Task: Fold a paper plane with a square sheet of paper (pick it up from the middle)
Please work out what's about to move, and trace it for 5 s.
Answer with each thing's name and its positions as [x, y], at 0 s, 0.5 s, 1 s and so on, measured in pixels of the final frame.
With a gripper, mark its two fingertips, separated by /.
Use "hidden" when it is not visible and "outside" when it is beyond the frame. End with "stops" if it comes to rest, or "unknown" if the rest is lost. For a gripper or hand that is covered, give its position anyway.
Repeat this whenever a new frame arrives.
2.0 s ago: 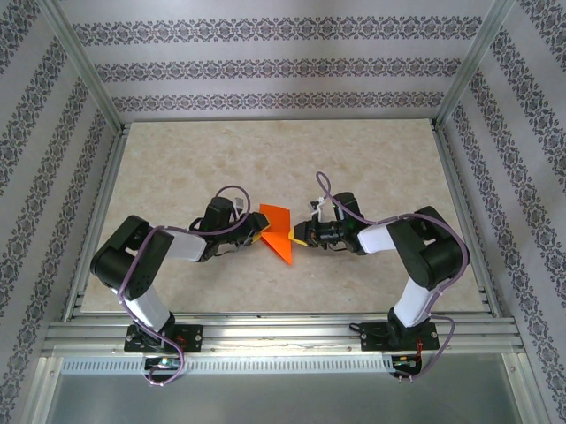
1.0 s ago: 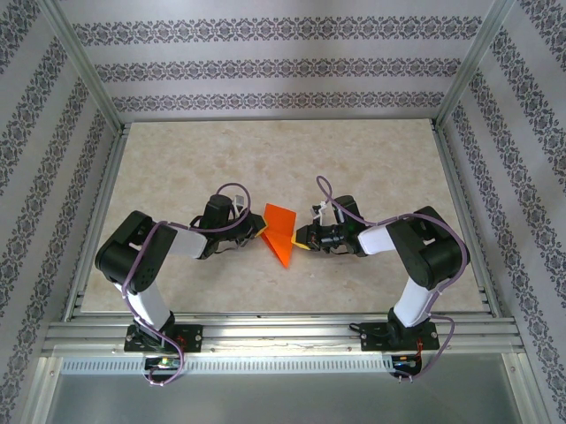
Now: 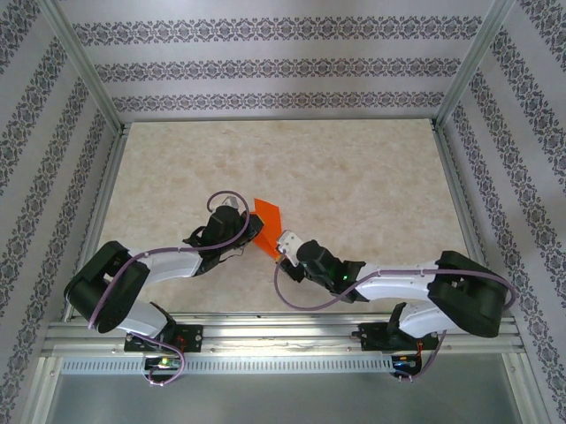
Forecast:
robot's left gripper: [261, 222]/[262, 221] [261, 222]/[261, 222] [261, 222]/[262, 222] [258, 227]/[263, 222] [245, 228]/[255, 217] [250, 224]/[254, 221] stops
robot's right gripper: [279, 257]/[288, 247] [274, 254]/[282, 246] [272, 249]/[277, 244] [276, 245]/[277, 243] [276, 246]/[278, 244] [274, 248]/[277, 245] stops

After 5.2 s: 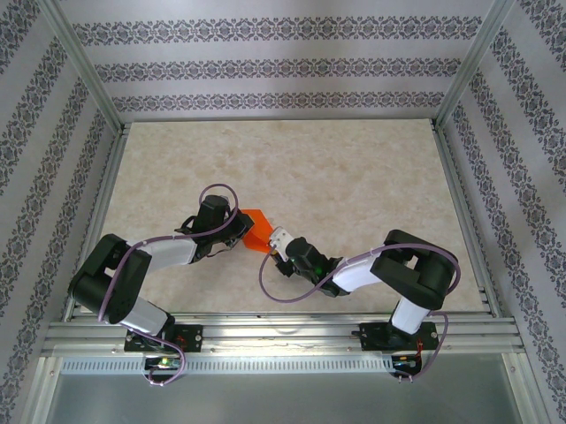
robot's left gripper: [252, 223]/[253, 223] [252, 223]/[253, 223] [249, 226]/[255, 219] [238, 222]/[246, 213] [237, 225]/[245, 216] [240, 227]/[252, 215] [243, 226]/[255, 212] [248, 223]/[252, 218] stops

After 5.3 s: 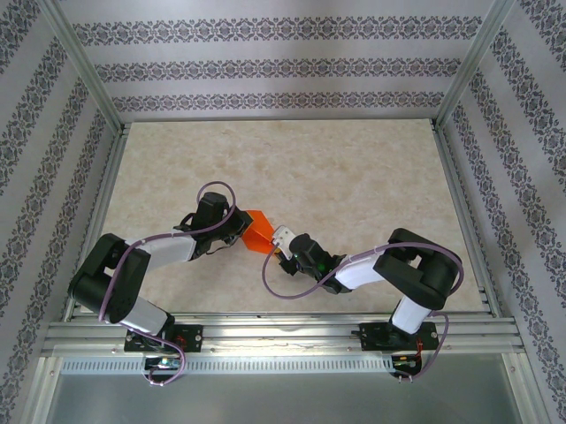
robot's left gripper: [251, 221]/[251, 220] [251, 221]/[251, 220] [250, 222]/[252, 220] [238, 221]/[246, 212] [234, 223]/[241, 216] [239, 229]/[243, 224] [244, 232]/[248, 228] [246, 234]/[248, 232] [246, 239]/[247, 238] [247, 238]/[249, 236] [256, 224]/[256, 224]
robot's right gripper: [278, 249]/[281, 246] [276, 250]/[280, 246] [276, 248]/[278, 247] [271, 253]/[271, 253] [265, 249]/[265, 249] [260, 248]/[260, 248] [258, 247]/[258, 247] [260, 246]/[260, 246] stops

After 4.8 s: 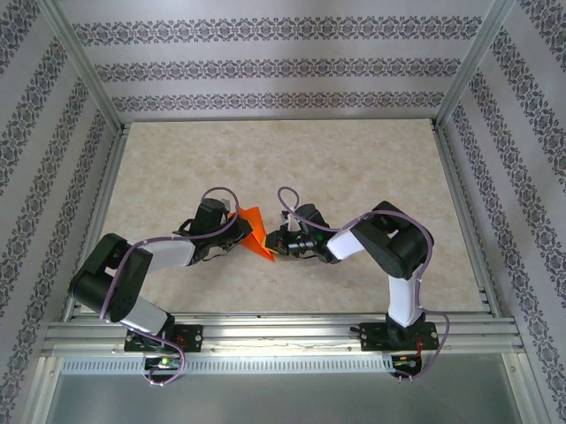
robot's left gripper: [251, 229]/[251, 229] [259, 226]/[259, 225] [256, 225]/[256, 225] [255, 227]/[256, 227] [257, 228]/[257, 228] [251, 227]/[252, 226] [249, 234]/[249, 233] [248, 235]/[248, 234] [255, 220]/[255, 219] [259, 226]/[259, 225] [260, 221]/[262, 219]

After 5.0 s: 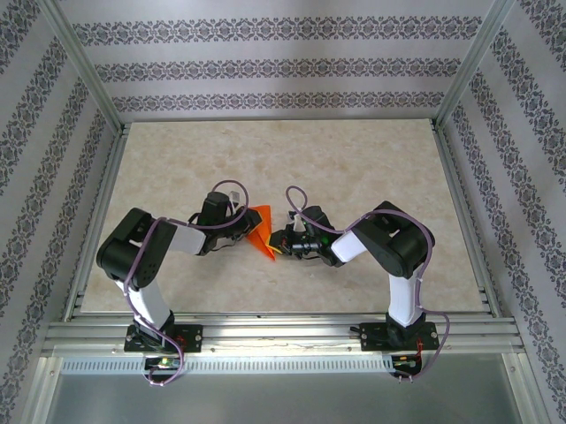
robot's left gripper: [260, 221]/[262, 219] [250, 231]/[251, 230] [248, 236]/[249, 236] [247, 238]/[247, 238] [245, 231]/[246, 230] [258, 219]/[259, 218] [256, 226]/[256, 226] [256, 227]/[258, 225] [260, 225]/[262, 223] [260, 226]/[263, 223] [248, 228]/[250, 226]

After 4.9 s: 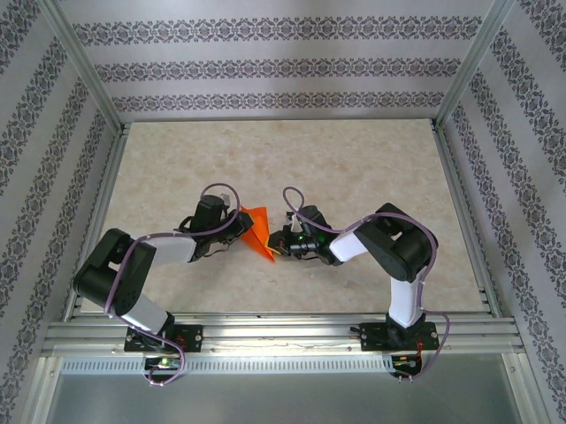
robot's left gripper: [250, 224]/[253, 222] [248, 238]/[249, 238] [249, 242]/[250, 241] [249, 237]/[250, 236] [261, 228]/[262, 228] [262, 231]/[263, 230] stops
robot's right gripper: [266, 245]/[266, 245] [267, 249]/[267, 249] [268, 252]/[268, 252] [267, 252]/[268, 252] [267, 252]/[267, 252] [268, 252]/[268, 252] [267, 252]/[269, 253] [271, 257]/[271, 258] [271, 260]/[272, 261] [274, 267]/[275, 268] [277, 257]/[279, 258]

